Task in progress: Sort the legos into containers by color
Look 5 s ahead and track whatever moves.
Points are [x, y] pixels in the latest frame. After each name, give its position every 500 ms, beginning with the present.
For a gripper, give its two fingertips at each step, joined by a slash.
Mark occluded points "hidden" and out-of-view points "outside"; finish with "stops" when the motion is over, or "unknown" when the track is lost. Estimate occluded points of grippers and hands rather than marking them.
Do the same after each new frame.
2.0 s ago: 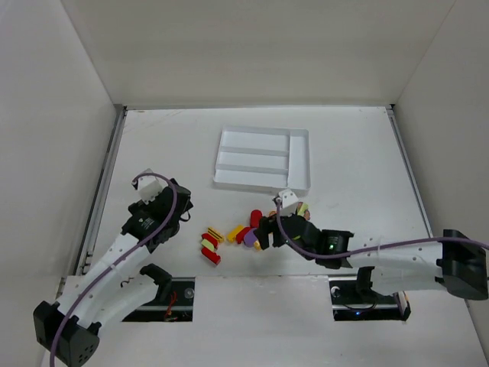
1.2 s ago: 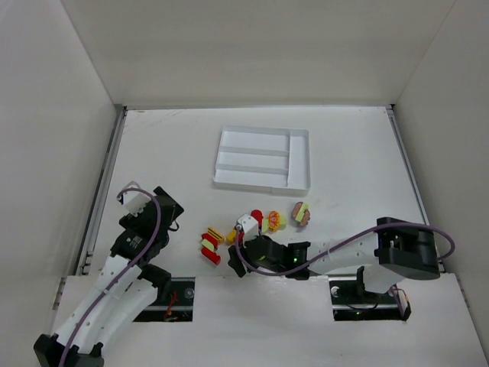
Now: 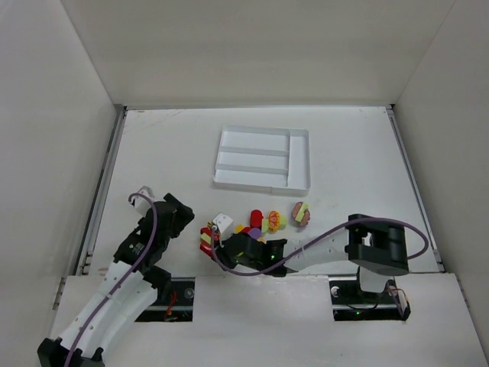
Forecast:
yellow black-striped brick: [215, 230] [223, 206] [227, 196] [226, 195] [227, 195] [228, 194] [228, 195] [233, 195] [244, 196] [247, 196] [248, 198]
red curved brick: [209, 234] [217, 210] [221, 200] [220, 198] [222, 198] [222, 197] [222, 197] [227, 197] [236, 197] [239, 199] [240, 201]
light green curved brick: [207, 239] [215, 215] [219, 206] hidden [220, 205] [220, 204] [220, 203] [223, 203] [232, 204] [234, 205] [235, 207]
long red brick: [209, 251] [214, 225] [217, 214] [216, 214] [218, 214] [218, 213] [219, 214] [222, 215] [228, 216] [230, 216] [232, 219]
robot's left gripper: [173, 223]/[189, 209] [191, 203]/[203, 192] [208, 206]/[222, 196] [216, 203]/[226, 195] [214, 202]/[223, 195] [216, 199]/[222, 194] [216, 198]/[221, 194] [222, 196]/[226, 193] [233, 196]/[236, 193] [237, 197]/[239, 194] [237, 199]/[239, 196]
robot's right gripper: [212, 256]/[217, 251] [217, 230]/[223, 225] [219, 223]/[224, 220] [217, 221]/[223, 218] [220, 221]/[226, 218] [220, 220]/[225, 216] [218, 223]/[233, 214] [246, 200]/[260, 196] [245, 192]/[251, 192] [243, 193]/[245, 193] [246, 194]/[247, 194]

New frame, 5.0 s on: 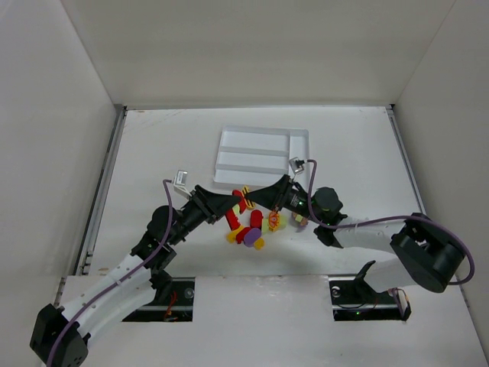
yellow black-striped brick: [248, 198] [250, 200] [262, 183] [281, 172] [294, 166] [298, 171] stops
red curved brick: [240, 201] [242, 203] [239, 200] [241, 200] [246, 196] [250, 193] [253, 193] [255, 194] stops
light green curved brick: [235, 207] [237, 209] [235, 206] [237, 206] [242, 202] [245, 200] [248, 199] [251, 201] stops
long red brick: [232, 219] [234, 221] [232, 218] [234, 217] [239, 212] [242, 210] [245, 209] [247, 210] stops
robot's left gripper: [237, 198]/[239, 196] [238, 200]/[240, 198] [236, 198]/[238, 196] [237, 199]/[240, 196] [243, 195]/[246, 192] [248, 193]/[250, 191] [250, 190]/[251, 187] [254, 193]/[255, 190] [255, 194]/[256, 191] [254, 194]/[256, 189] [246, 190]/[248, 184]
robot's right gripper: [246, 193]/[247, 194] [248, 195]/[249, 195] [260, 180]/[260, 181] [280, 167]/[284, 170] [294, 164]/[301, 167] [298, 158]/[313, 164] [266, 192]/[275, 189] [257, 199]/[260, 197] [254, 198]/[256, 197] [255, 197]/[256, 196] [259, 194]/[260, 194]

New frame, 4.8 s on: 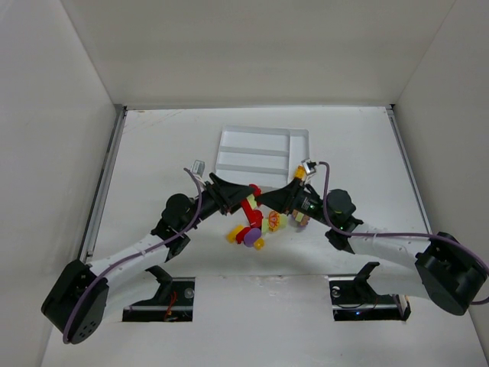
red curved brick: [256, 195] [261, 191] [261, 190] [260, 190] [268, 184] [267, 166] [261, 144] [270, 144] [279, 144] stops
light green curved brick: [251, 200] [256, 196] [256, 194] [254, 194] [251, 193] [238, 188] [233, 188] [236, 189] [238, 190] [241, 187] [246, 192]
long red brick: [248, 209] [253, 206] [254, 205] [252, 205] [249, 205] [238, 202] [233, 201] [235, 202] [237, 203] [240, 201] [243, 205]
robot's left gripper: [252, 194]/[254, 188] [245, 193]/[248, 188] [249, 199]/[255, 195] [250, 197]/[254, 194] [249, 195]/[252, 193] [234, 191]/[237, 189] [228, 192]/[232, 189] [230, 193]/[234, 190] [233, 194]/[236, 191] [236, 191]/[239, 188] [243, 195]/[244, 193]
robot's right gripper: [256, 196]/[257, 196] [261, 192]/[262, 192] [261, 191]/[262, 192] [258, 191]/[259, 192] [265, 186]/[266, 188] [267, 173]/[270, 175] [260, 145]/[268, 146] [274, 140]/[283, 140] [276, 139]/[290, 139] [259, 165]/[269, 165] [247, 178]/[251, 178]

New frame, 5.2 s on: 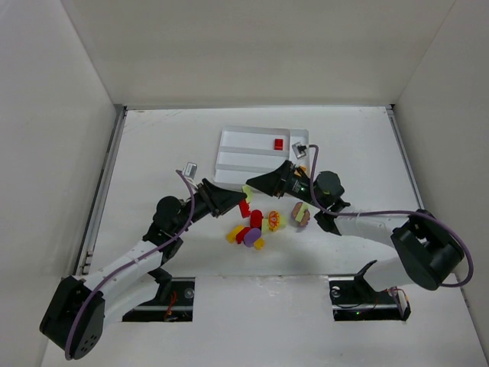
light green curved brick: [248, 193] [249, 196] [249, 196] [250, 194] [254, 190] [254, 191] [261, 185] [263, 169] [270, 159] [278, 160] [278, 161]
long red brick: [244, 207] [246, 209] [246, 209] [247, 207] [249, 200] [248, 201] [240, 197] [235, 194] [235, 195] [235, 196] [244, 180]
robot's left gripper: [244, 196]/[245, 194] [246, 197]/[248, 196] [246, 196]/[248, 194] [245, 196]/[248, 193] [245, 195]/[247, 193] [247, 196]/[249, 194] [235, 190]/[236, 189] [234, 192]/[236, 190] [231, 191]/[234, 189] stops
robot's right gripper: [247, 181]/[249, 181] [245, 184]/[246, 185] [245, 187]/[246, 187] [246, 185]/[247, 186] [249, 180]/[250, 181] [250, 181]/[250, 182] [264, 173]/[265, 175] [260, 158]/[265, 160] [270, 148]/[278, 149] [280, 151]/[288, 151] [278, 155]/[290, 154]

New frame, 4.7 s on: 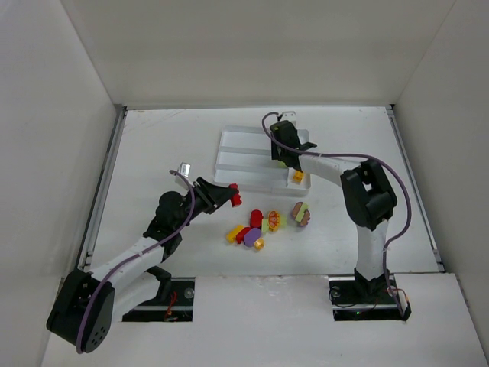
long red brick: [235, 195] [251, 168] [267, 142] stops
purple and green butterfly lego stack: [301, 214] [301, 214] [301, 214] [301, 214] [301, 214] [301, 214] [301, 214] hidden hidden hidden [280, 208]
robot's left gripper: [232, 191]/[235, 189] [235, 178]/[239, 175] [262, 140]/[269, 137] [261, 135]/[268, 132] [261, 135]/[268, 132] [258, 143]/[268, 139] [241, 147]/[251, 143] [232, 186]/[242, 184] [236, 191]/[247, 189] [245, 198]/[261, 196] [255, 202]/[271, 201]
robot's right gripper: [278, 152]/[288, 151] [287, 152]/[295, 152] [300, 179]/[306, 181] [300, 175]/[306, 177] [298, 174]/[305, 176] [297, 173]/[305, 176] [291, 183]/[298, 184] [293, 201]/[315, 206] [290, 211]/[313, 217] [292, 212]/[310, 216] [274, 210]/[290, 209]

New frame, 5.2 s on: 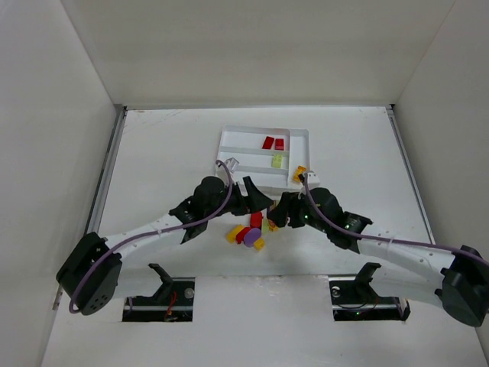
purple and green butterfly lego stack: [276, 212] hidden hidden hidden [268, 211] [264, 208] [259, 203] stops
robot's left gripper: [256, 203]/[272, 201] [260, 206]/[272, 205] [263, 206]/[273, 204] [264, 206]/[273, 205] [264, 204]/[272, 202] [258, 202]/[266, 198] [254, 194]/[259, 189] stops
robot's right gripper: [268, 215]/[284, 212] [262, 216]/[277, 213] [260, 216]/[274, 213] [261, 215]/[274, 212] [259, 212]/[275, 209] [269, 205]/[284, 201] [268, 202]/[276, 200] [265, 198]/[267, 198] stops

